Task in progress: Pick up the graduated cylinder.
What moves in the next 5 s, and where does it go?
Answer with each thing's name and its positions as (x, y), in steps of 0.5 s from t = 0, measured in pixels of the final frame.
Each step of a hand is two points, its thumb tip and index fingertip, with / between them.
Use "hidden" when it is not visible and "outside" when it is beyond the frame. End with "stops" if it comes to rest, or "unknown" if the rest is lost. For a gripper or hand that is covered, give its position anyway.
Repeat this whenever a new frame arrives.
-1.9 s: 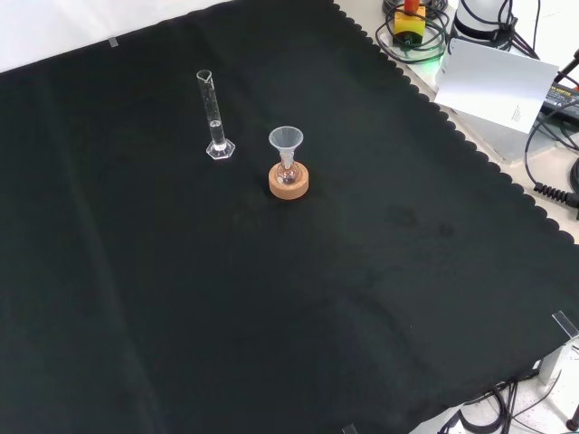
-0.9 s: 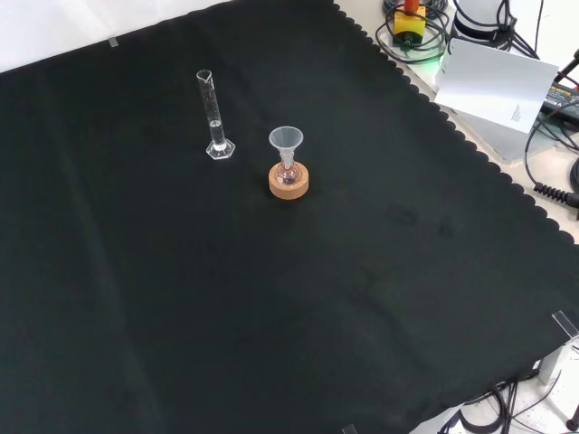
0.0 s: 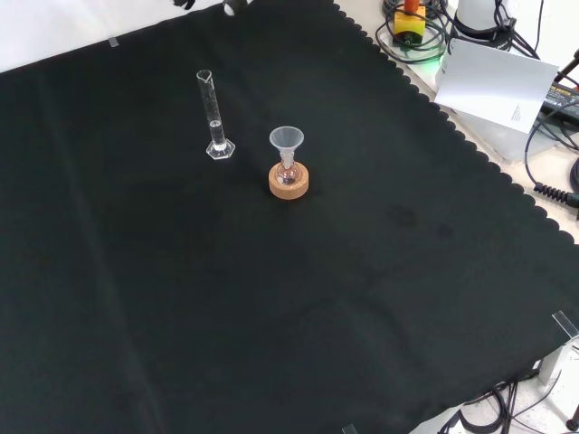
white five-fingered robot hand: (229, 12)/(177, 3) outside outside outside (220, 60)/(166, 54) (222, 78)/(168, 69) (226, 91)/(172, 83) (231, 100)/(177, 96) (231, 109)/(179, 104) (229, 113)/(180, 109) (228, 114)/(181, 112)

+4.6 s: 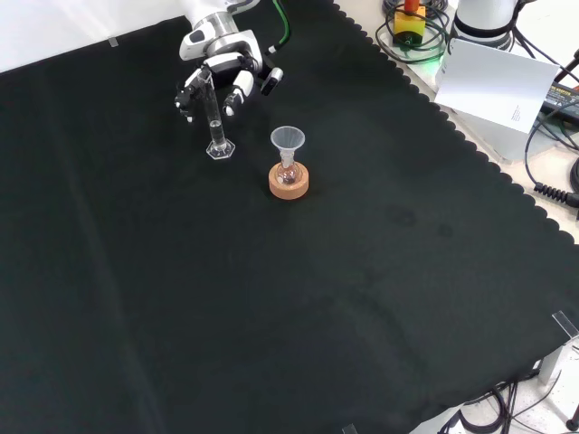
white five-fingered robot hand: (229, 113)/(181, 109) (228, 115)/(181, 112) (227, 118)/(183, 116) (227, 118)/(185, 117) (227, 118)/(186, 118) (225, 117)/(188, 118) (225, 117)/(189, 118) (225, 117)/(189, 118) (225, 117)/(190, 119) (225, 118)/(192, 122) (226, 124)/(198, 125)

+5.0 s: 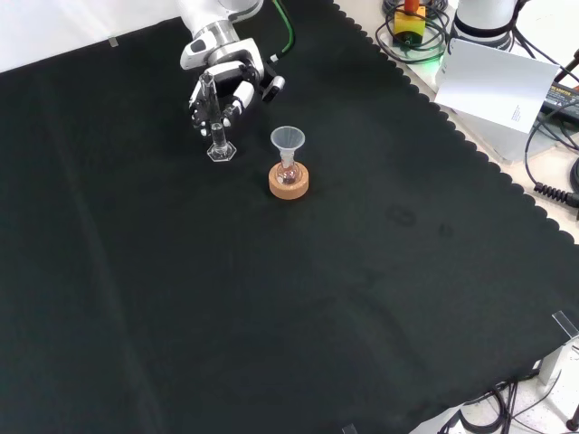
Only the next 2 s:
glass graduated cylinder: (215, 118) (213, 108) (212, 98) (216, 90) (228, 79)
white five-fingered robot hand: (226, 124)/(198, 125) (223, 116)/(202, 118) (223, 107)/(199, 107) (228, 98)/(202, 97) (240, 87)/(213, 85)

